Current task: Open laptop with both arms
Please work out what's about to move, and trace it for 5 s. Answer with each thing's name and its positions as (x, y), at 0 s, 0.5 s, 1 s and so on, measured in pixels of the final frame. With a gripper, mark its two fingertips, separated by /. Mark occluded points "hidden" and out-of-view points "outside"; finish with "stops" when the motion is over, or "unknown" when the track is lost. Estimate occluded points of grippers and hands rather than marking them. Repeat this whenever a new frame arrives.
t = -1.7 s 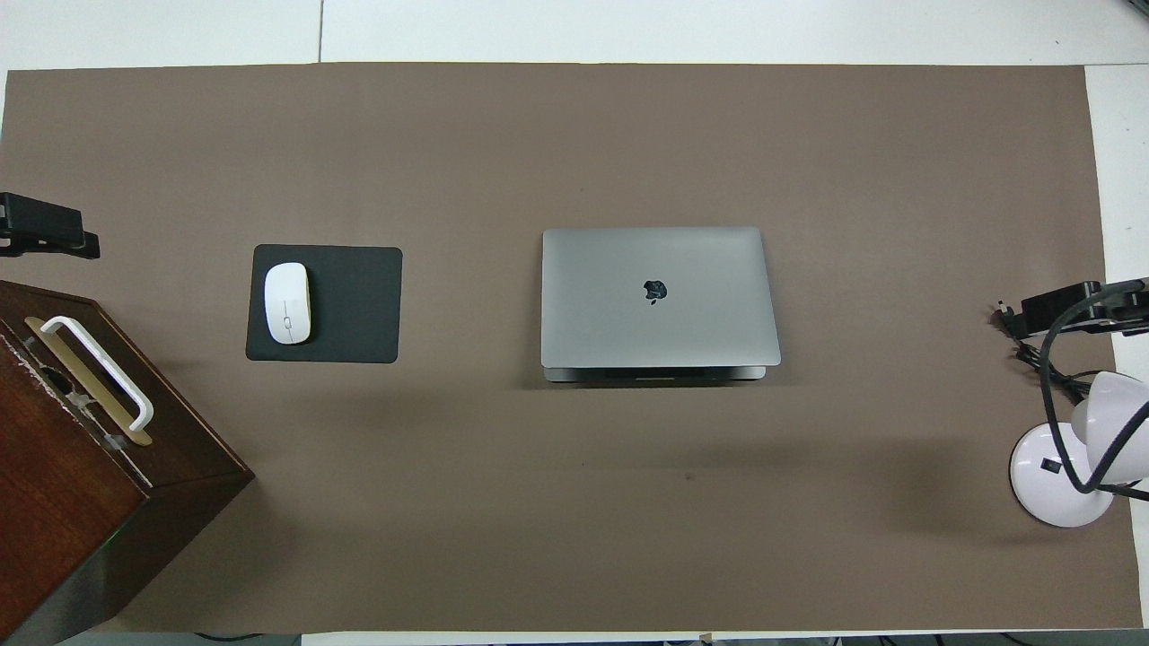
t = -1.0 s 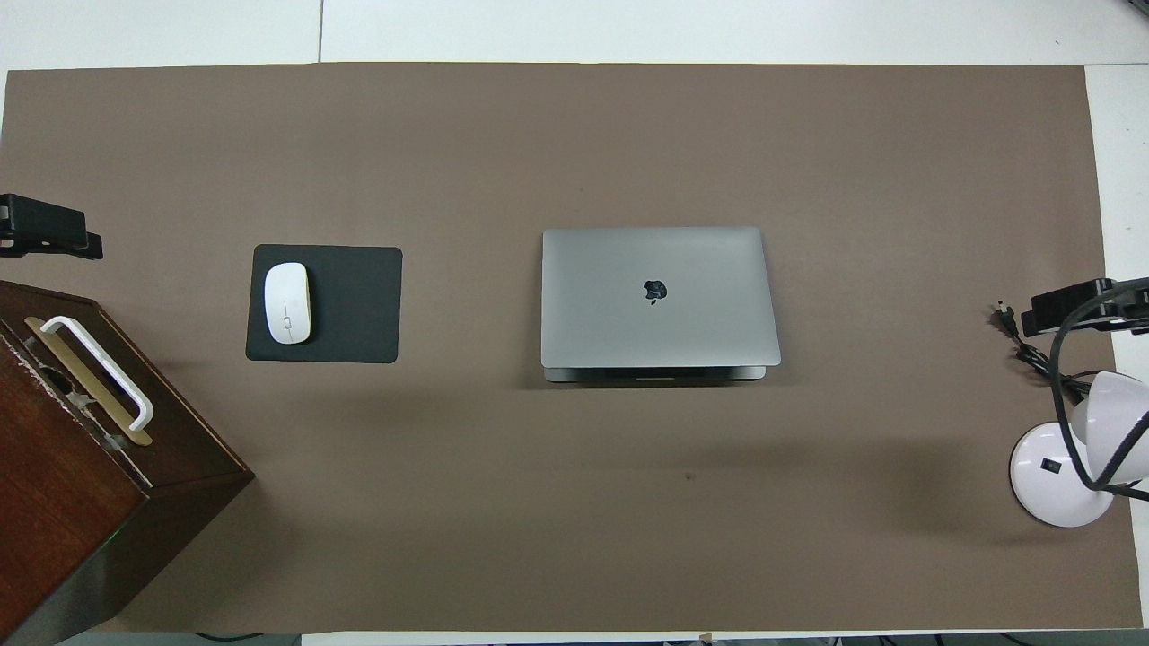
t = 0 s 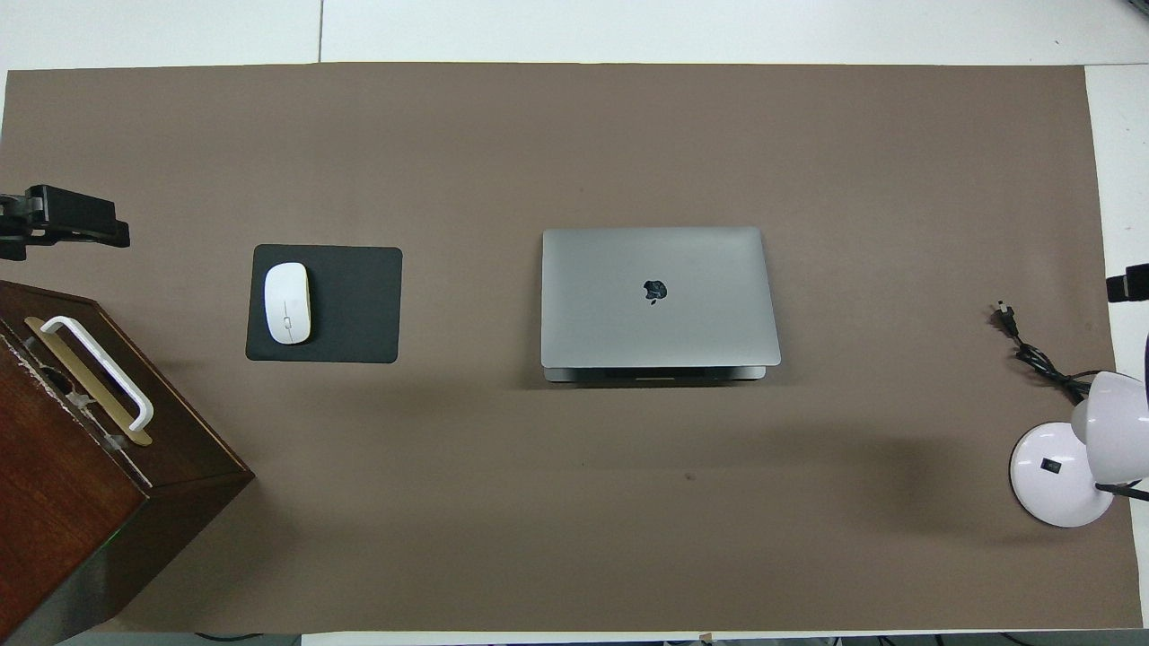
robot's left gripper: (114, 232)/(16, 246) (116, 232)/(39, 243) (78, 235)/(77, 236) (120, 236)/(119, 236) (258, 265)/(257, 265) (334, 315)/(334, 315) (397, 345)/(397, 344) (457, 352)/(456, 352) (491, 372)/(491, 372) (511, 385)/(511, 384) (541, 366)/(540, 365)
robot's right gripper: outside/(1118, 288) outside/(1086, 240) (1070, 227)/(1003, 205) (949, 244)/(906, 194) (860, 293)/(829, 237) (821, 332)/(796, 273) (779, 360)/(757, 302) (734, 391)/(711, 334) (718, 398)/(694, 342) (718, 392)/(695, 338) (719, 385)/(696, 331)

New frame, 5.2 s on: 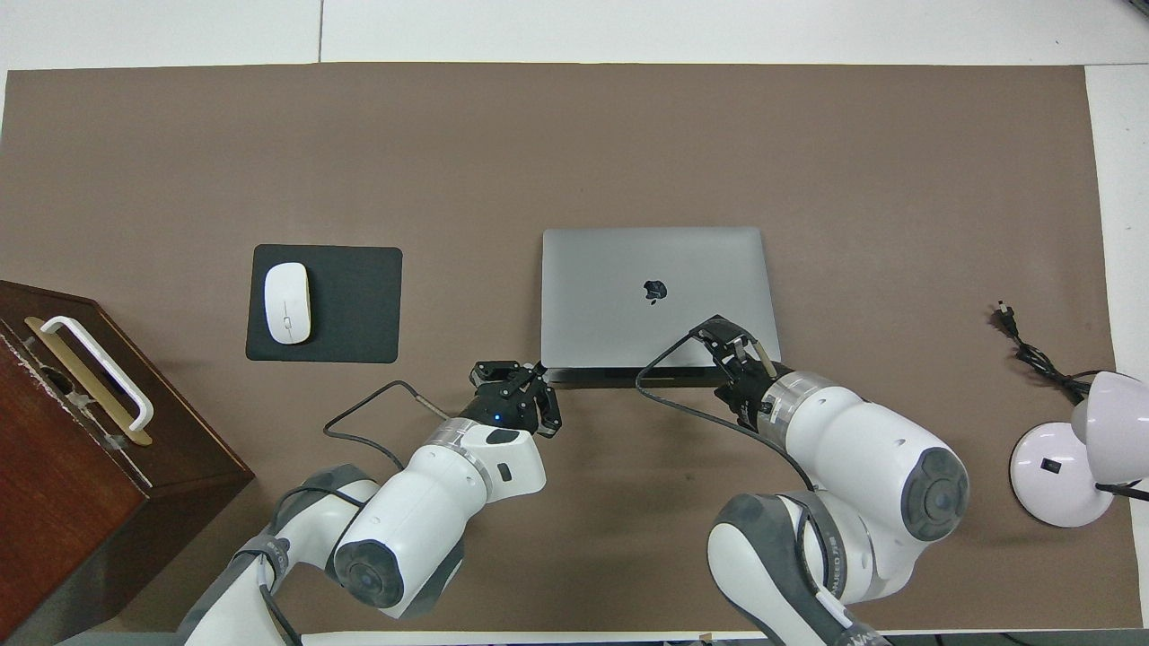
robot's right gripper: (719, 385)/(696, 330) (720, 384)/(697, 330) (723, 382)/(701, 327) (723, 376)/(702, 321) (723, 375)/(701, 320) (723, 375)/(701, 320) (724, 371)/(703, 315) (724, 354)/(705, 297) (728, 323)/(712, 267) (723, 285)/(709, 226) (743, 247)/(735, 184)

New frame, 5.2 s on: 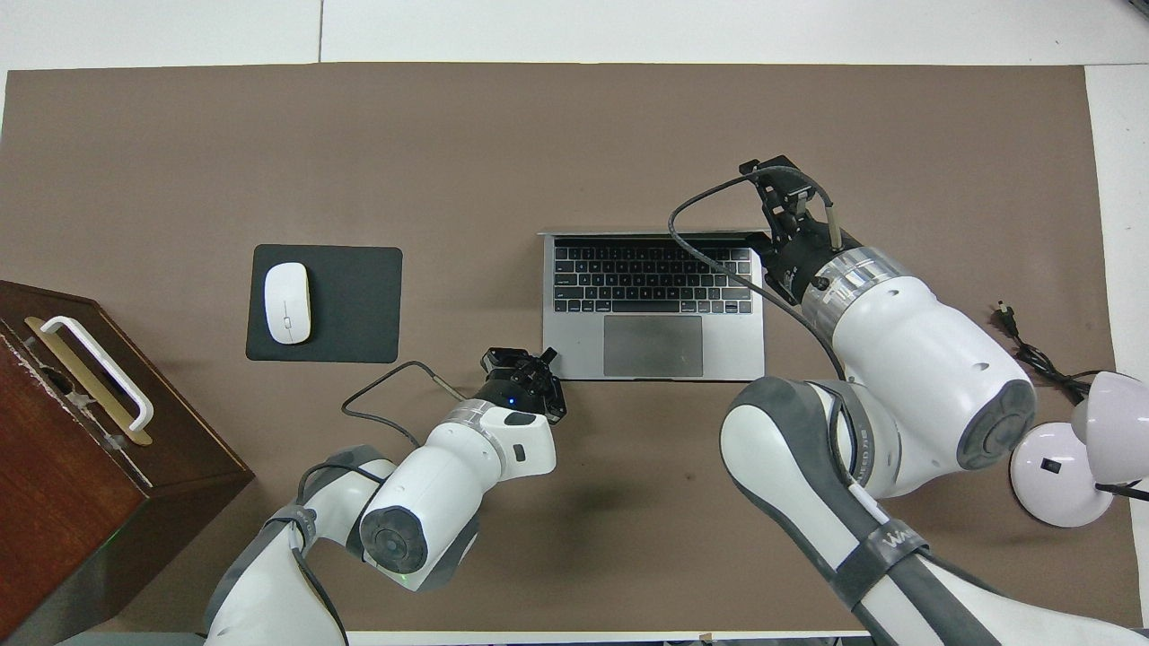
silver laptop: (655, 305) (655, 298) (657, 281) (659, 270) stops
robot's left gripper: (550, 349)/(550, 349) (550, 349)/(550, 349) (550, 349)/(550, 349) (550, 349)/(550, 349) (550, 349)/(550, 349) (550, 349)/(550, 349) (550, 348)/(550, 348) (519, 325)/(519, 324) (434, 317)/(404, 300) (292, 286)/(210, 264) (122, 281)/(30, 281)
robot's right gripper: (752, 231)/(747, 166) (770, 215)/(767, 149) (778, 188)/(777, 119) (779, 171)/(779, 101) (792, 148)/(795, 75) (766, 160)/(764, 86) (802, 175)/(805, 90) (897, 184)/(880, 114) (1034, 243)/(979, 204) outside/(1073, 319) outside/(1055, 373)

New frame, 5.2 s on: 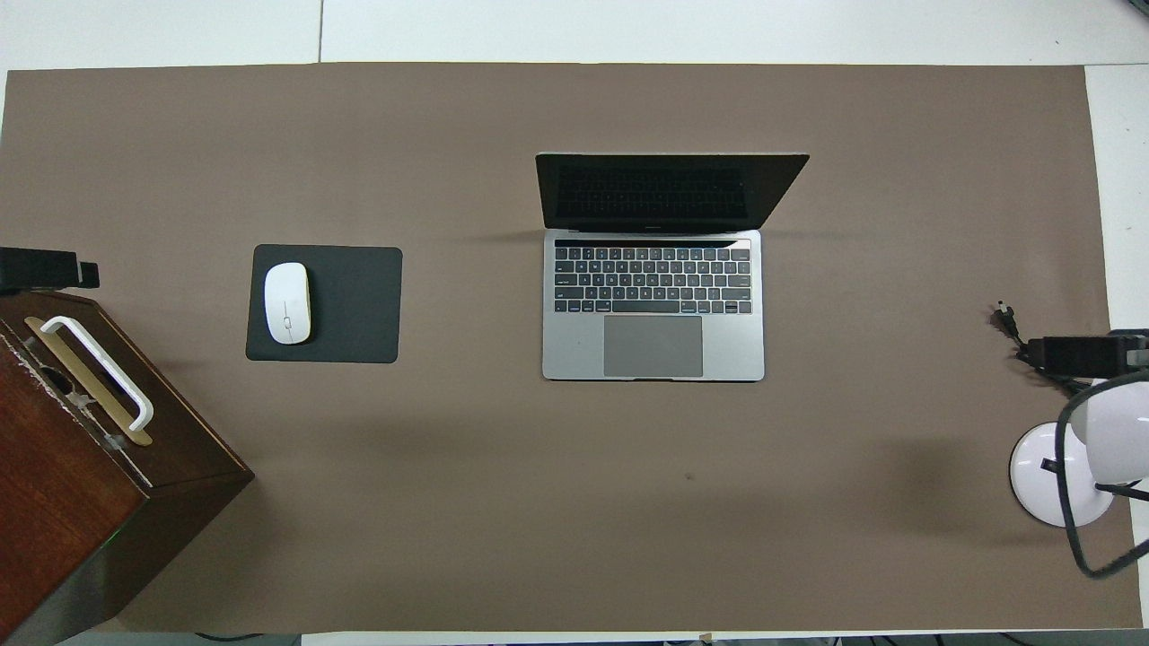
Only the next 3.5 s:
robot's right gripper: outside/(1041, 353) outside/(1055, 267) outside/(1069, 258) outside/(1064, 257) outside/(1065, 262) outside/(1059, 272) (1122, 295)/(1024, 293) (1104, 310)/(1009, 308)

